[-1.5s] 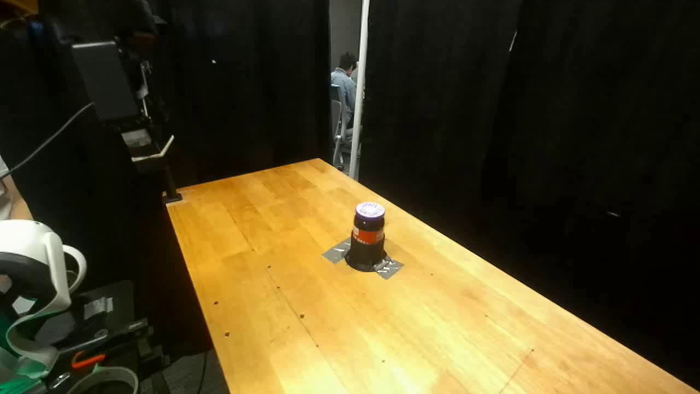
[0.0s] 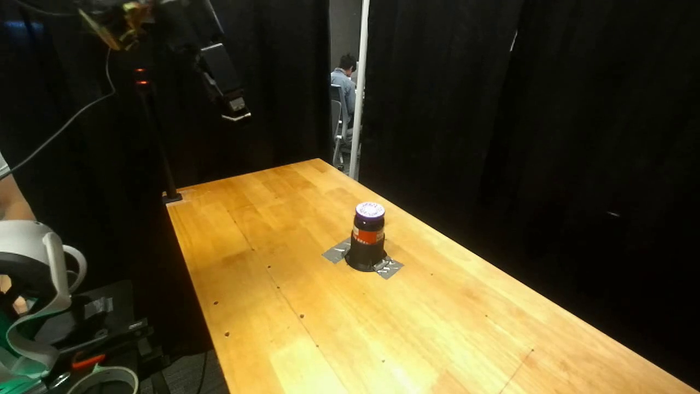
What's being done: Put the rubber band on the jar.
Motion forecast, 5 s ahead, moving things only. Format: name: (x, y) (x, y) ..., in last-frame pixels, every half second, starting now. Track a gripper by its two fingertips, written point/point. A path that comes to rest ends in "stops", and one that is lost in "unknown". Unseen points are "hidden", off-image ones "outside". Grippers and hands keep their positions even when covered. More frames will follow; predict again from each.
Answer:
rubber band: (236, 116) (300, 141) (356, 166) (372, 188) (381, 208) (374, 216) (380, 219) (385, 224) (377, 224) (361, 225) (356, 227)
gripper: (249, 123)/(237, 122) (315, 136)/(296, 130) (371, 176)/(350, 166) (389, 197)/(370, 184) (391, 220)/(373, 204) (381, 229)/(364, 212) (387, 230)/(371, 212) (397, 239)/(383, 221) (388, 234)/(374, 216) (361, 239)/(348, 219) (358, 239)/(346, 222)

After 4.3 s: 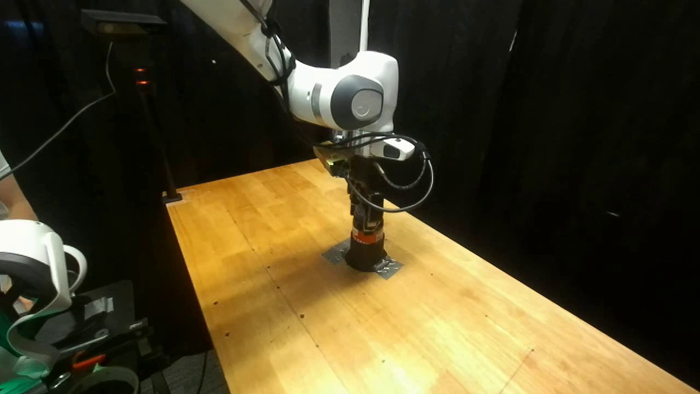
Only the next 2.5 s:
gripper: (368, 234)/(355, 215) (358, 241)/(345, 222) (353, 235)/(346, 226) (351, 231)/(351, 230) (359, 224)/(359, 223) (361, 211)/(360, 210)

